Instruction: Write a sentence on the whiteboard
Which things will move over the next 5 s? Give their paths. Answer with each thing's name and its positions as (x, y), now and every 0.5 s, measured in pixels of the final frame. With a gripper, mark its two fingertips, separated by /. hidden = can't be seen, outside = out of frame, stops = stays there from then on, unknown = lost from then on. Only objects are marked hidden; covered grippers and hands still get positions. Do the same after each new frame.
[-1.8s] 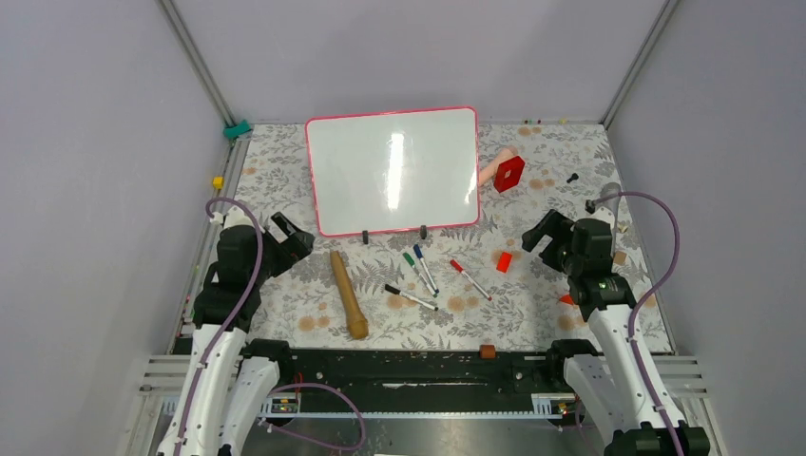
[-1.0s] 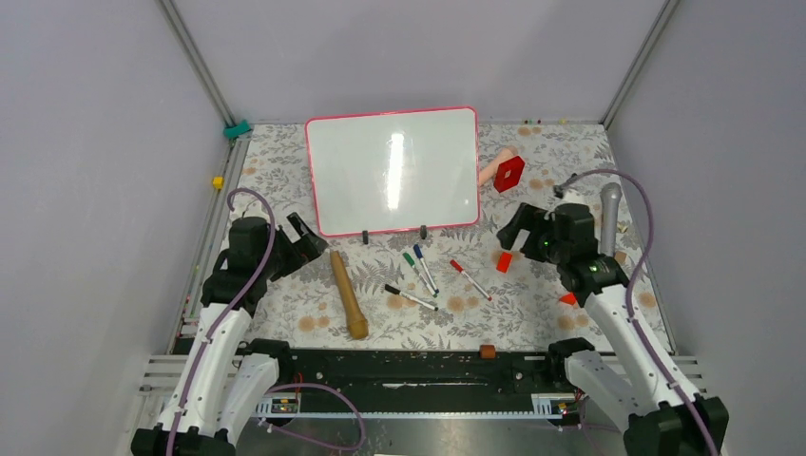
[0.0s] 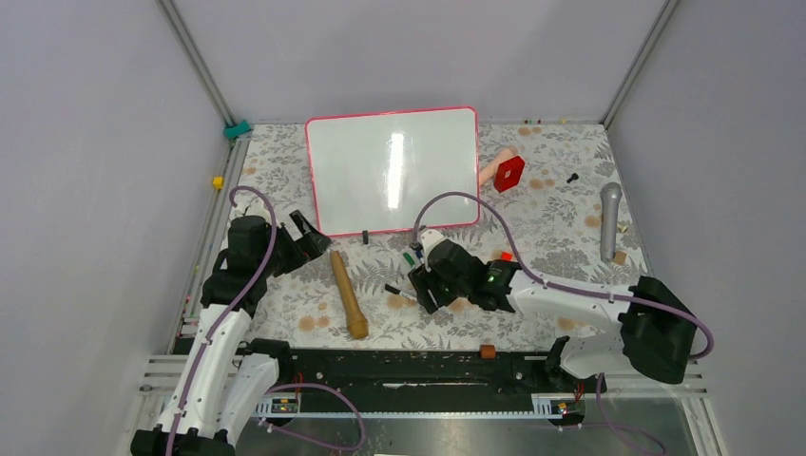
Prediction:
black marker with white barrel: (413, 299) (413, 299) (404, 289) (394, 279) (389, 280) (387, 280) (389, 266) (392, 252) (393, 245) (394, 242) (424, 257)
black marker cap: (392, 288) (392, 288) (384, 274) (377, 260) (370, 262) (368, 263) (369, 252) (370, 239) (371, 233) (370, 231) (357, 226)
robot's left gripper: (299, 255)/(329, 239) (302, 256)/(331, 241) (312, 256)/(339, 243) (354, 254)/(368, 245) (363, 255)/(372, 247) (368, 257)/(373, 252) (371, 257)/(372, 256) (370, 236)/(370, 234) (373, 228)/(373, 225) (373, 225)/(373, 222) (355, 218)/(355, 216)
robot's right gripper: (419, 300)/(437, 285) (424, 311)/(436, 300) (427, 301)/(428, 301) (407, 290)/(407, 290) (401, 291)/(401, 291) (397, 290)/(397, 289) (391, 294)/(405, 281) (397, 252)/(416, 245) (383, 243)/(394, 242) (386, 239)/(387, 239) (419, 255)/(420, 254)

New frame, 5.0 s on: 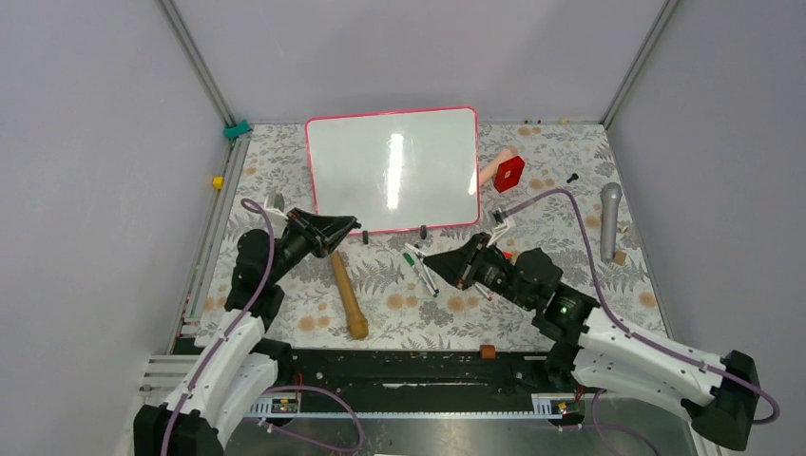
black marker with white barrel: (427, 258) hidden hidden hidden hidden hidden hidden (450, 214) (442, 211) (439, 210) (446, 209)
black marker cap: (355, 225) (381, 269) (393, 280) (401, 286) stops
robot's left gripper: (355, 220)/(355, 218) (383, 266)/(385, 265) (398, 285)/(401, 284) (390, 281)/(410, 275) (369, 254)/(400, 251) (328, 223)/(358, 215) (308, 197)/(332, 185) (304, 185)/(321, 170) (328, 184)/(334, 179) (334, 198)/(340, 196) (315, 194)/(329, 183)
robot's right gripper: (425, 257)/(427, 257) (458, 260)/(461, 260) (474, 270)/(477, 270) (480, 273)/(483, 273) (489, 268)/(493, 268) (487, 262)/(490, 261) (466, 266)/(469, 266) (442, 220)/(445, 219) (432, 210)/(434, 209) (429, 210)/(431, 209) (436, 207)/(438, 206)

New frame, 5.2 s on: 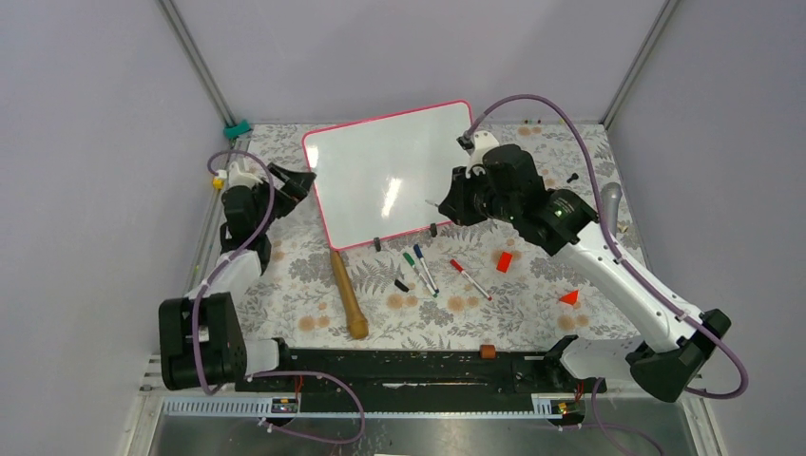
pink-framed whiteboard: (394, 175) (394, 175) (394, 175) (394, 175) (394, 175) (395, 176) (397, 178) (404, 187) (412, 193) stops
robot's left gripper: (294, 191)/(312, 173) (260, 139)/(276, 114) (298, 96)/(324, 77) (277, 163)/(303, 143) (285, 198)/(307, 177) (304, 177)/(313, 160) (317, 168)/(323, 155) (326, 173)/(334, 161) (337, 185)/(350, 174) (317, 186)/(337, 173) (296, 199)/(321, 182)
robot's right gripper: (441, 207)/(444, 206) (449, 211)/(451, 210) (485, 177)/(488, 178) (494, 127)/(496, 129) (476, 130)/(477, 132) (464, 145)/(465, 147) (465, 163)/(466, 165) (473, 164)/(475, 166) (486, 157)/(488, 159) (508, 140)/(509, 142) (536, 125)/(538, 127)

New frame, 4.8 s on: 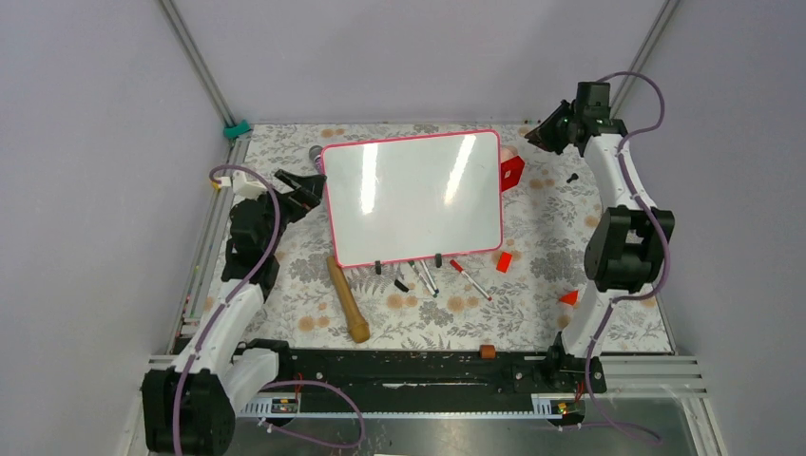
black marker with white barrel: hidden (479, 149) (471, 171) (461, 199) (433, 193) (413, 189) (414, 189) (408, 190) (402, 190) (394, 188) (390, 188)
robot's left gripper: (300, 191)/(322, 175) (293, 199)/(324, 187) (295, 164)/(326, 151) (308, 114)/(336, 100) (307, 125)/(335, 110) (303, 145)/(329, 123) (298, 166)/(317, 143) (309, 150)/(320, 135) (323, 151)/(329, 140) (328, 158)/(334, 149) (333, 164)/(341, 154)
robot's right gripper: (527, 137)/(529, 139) (485, 133)/(488, 134) (481, 190)/(484, 190) (452, 196)/(455, 196) (424, 190)/(427, 189) (402, 187)/(405, 186) (404, 185)/(407, 185) (409, 190)/(413, 189) (393, 185)/(396, 184) (379, 184)/(382, 183) (380, 186)/(383, 185)

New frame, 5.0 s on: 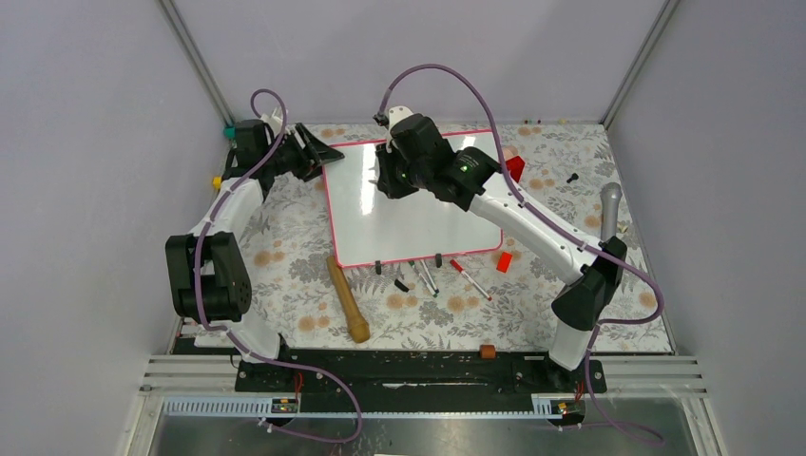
black marker with white barrel: (390, 188) (389, 183) (388, 178) hidden hidden hidden hidden hidden (397, 184) (402, 188) (408, 190)
robot's left gripper: (333, 164)/(341, 154) (333, 169)/(341, 160) (330, 169)/(340, 157) (327, 190)/(337, 175) (325, 204)/(335, 194) (329, 208)/(337, 200) (322, 215)/(336, 204) (298, 193)/(309, 180) (311, 167)/(312, 167) (347, 159)/(347, 159) (351, 176)/(351, 176)
robot's right gripper: (380, 186)/(383, 184) (384, 183)/(387, 182) (382, 178)/(385, 177) (375, 175)/(378, 174) (361, 169)/(364, 168) (356, 173)/(359, 171) (356, 172)/(359, 171) (365, 175)/(368, 174) (386, 174)/(389, 173) (396, 188)/(399, 186) (399, 190)/(402, 189)

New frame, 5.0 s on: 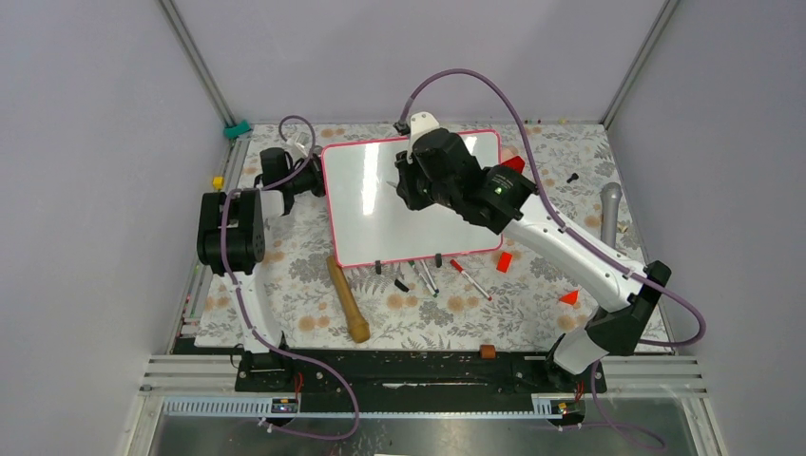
black marker with white barrel: (408, 190) (409, 191) (409, 195) (404, 194) (389, 185) (374, 175) hidden hidden hidden hidden hidden
robot's left gripper: (352, 180)/(352, 180) (351, 186)/(352, 186) (362, 181)/(363, 180) (368, 184)/(368, 184) stops
robot's right gripper: (399, 190)/(402, 188) (400, 190)/(403, 189) (400, 195)/(403, 193) (395, 193)/(398, 192) (386, 192)/(389, 191) (363, 175)/(366, 174) (359, 174)/(362, 173) (354, 171)/(356, 170) stops

